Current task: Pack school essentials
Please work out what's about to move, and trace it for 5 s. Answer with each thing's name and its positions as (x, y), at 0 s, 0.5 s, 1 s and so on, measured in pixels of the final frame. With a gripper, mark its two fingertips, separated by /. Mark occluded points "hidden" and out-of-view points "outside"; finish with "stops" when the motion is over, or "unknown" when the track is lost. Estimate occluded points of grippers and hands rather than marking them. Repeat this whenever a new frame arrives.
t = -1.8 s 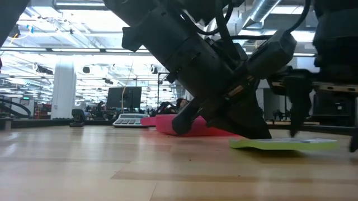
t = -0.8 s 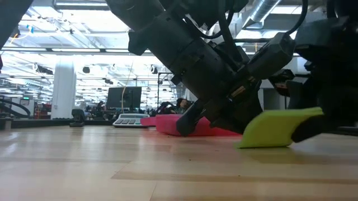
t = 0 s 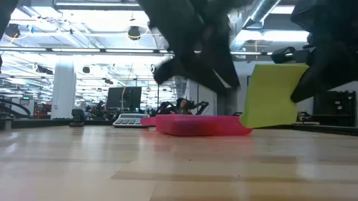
yellow sticky note pad: (273, 96) (248, 98) (229, 101) (228, 109) (228, 114) (228, 115) (229, 116) (229, 116) (229, 117) (229, 116) hidden
robot's left gripper: (241, 103)/(250, 98) (185, 37)/(193, 29) (179, 33)/(188, 26) (178, 34)/(187, 27) (179, 34)/(187, 27) (178, 34)/(187, 27) (178, 32)/(186, 26) stops
robot's right gripper: (292, 102)/(291, 102) (253, 77)/(253, 77) (239, 96)/(239, 96) (237, 112)/(237, 112) (237, 113)/(235, 109) (243, 86)/(237, 85) (243, 104)/(243, 102) (238, 104)/(236, 102) (236, 116)/(232, 113) (222, 97)/(220, 94) (241, 124)/(237, 121)

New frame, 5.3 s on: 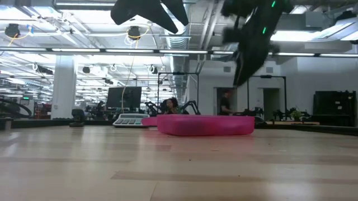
robot's left gripper: (177, 31)/(186, 25) (176, 30)/(184, 23) (175, 32)/(181, 26) (172, 33)/(177, 27) (171, 33)/(177, 26) (170, 33)/(176, 26) (163, 14)/(169, 7) outside outside outside (138, 3)/outside
robot's right gripper: (236, 98)/(233, 97) (352, 50)/(332, 65) outside outside outside outside (306, 89)/(306, 89) (241, 72)/(241, 72) (239, 88)/(236, 94) (270, 128)/(262, 129) (254, 157)/(253, 154)

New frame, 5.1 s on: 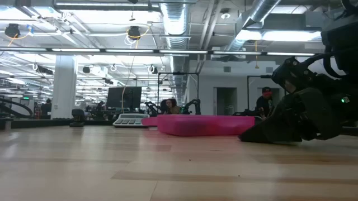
robot's left gripper: (138, 3)/outside (137, 3)/outside (137, 2)/outside (138, 2)/outside (135, 4)/outside (135, 5)/outside outside outside outside (105, 1)/outside (91, 35)/(94, 23)
robot's right gripper: (255, 157)/(255, 155) (254, 143)/(253, 142) (235, 86)/(235, 87) (229, 99)/(231, 99) (213, 114)/(215, 113) (208, 122)/(215, 122) (221, 68)/(227, 73) outside/(281, 3) (298, 16)/(296, 31) (290, 2)/(284, 24) (283, 8)/(281, 28)

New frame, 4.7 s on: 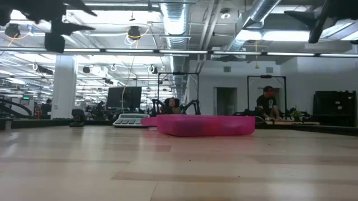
pink plastic pencil box: (202, 125) (202, 125) (202, 125) (202, 125) (202, 125) (196, 125) (192, 125) (174, 125) (171, 125) stops
robot's left gripper: (100, 23)/(101, 11) (89, 37)/(92, 26) (90, 39)/(93, 28) (98, 49)/(101, 37) (97, 52)/(100, 41) (98, 52)/(101, 41) (101, 58)/(104, 47) (106, 77)/(109, 69) (141, 65)/(141, 65) (149, 108)/(149, 108) (147, 115)/(147, 115)
robot's right gripper: outside/(286, 13) (264, 45)/(270, 61) (223, 85)/(233, 93) (199, 108)/(208, 113) (206, 120)/(213, 122) (212, 115)/(214, 116) (243, 128)/(244, 128) (227, 123)/(227, 123) (220, 102)/(220, 102) (216, 113)/(216, 113) (207, 119)/(207, 119)

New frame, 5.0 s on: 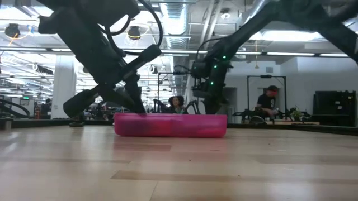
pink plastic pencil box: (171, 125) (171, 125) (170, 125) (167, 125) (162, 125) (158, 117) (155, 109) (151, 102) (145, 112) (143, 120) (158, 121)
robot's left gripper: (147, 115)/(147, 115) (145, 119)/(145, 119) (144, 120)/(144, 120) (144, 120)/(144, 120) (143, 120)/(143, 120) (142, 121)/(142, 121) (143, 118)/(143, 118) (157, 92)/(157, 92) outside (126, 1)/(126, 1) (93, 60)/(93, 60)
robot's right gripper: (207, 119)/(207, 119) (199, 122)/(199, 122) (192, 113)/(192, 113) (201, 122)/(201, 122) (199, 120)/(199, 120) (192, 85)/(192, 85) (194, 71)/(194, 72) (191, 73)/(191, 73) (185, 66)/(185, 66) (164, 98)/(164, 98) (183, 131)/(183, 131)

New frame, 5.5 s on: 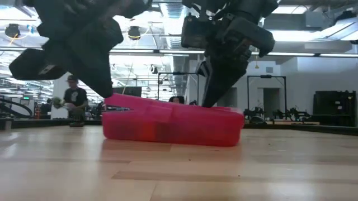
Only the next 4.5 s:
pink plastic pencil box: (173, 122) (168, 122) (164, 123) (176, 123) (191, 123) (195, 123) stops
robot's left gripper: (107, 101)/(107, 101) (98, 40)/(98, 40) (88, 38)/(88, 38) (92, 16)/(92, 16) outside outside (66, 2)/(66, 2) outside outside (39, 12)/(39, 12)
robot's right gripper: (215, 124)/(215, 124) (188, 80)/(188, 80) (158, 120)/(158, 120) (163, 53)/(164, 54) outside (299, 7)/(299, 8) (308, 8)/(307, 9) (330, 4)/(329, 5) (310, 34)/(310, 35) (306, 37)/(306, 37)

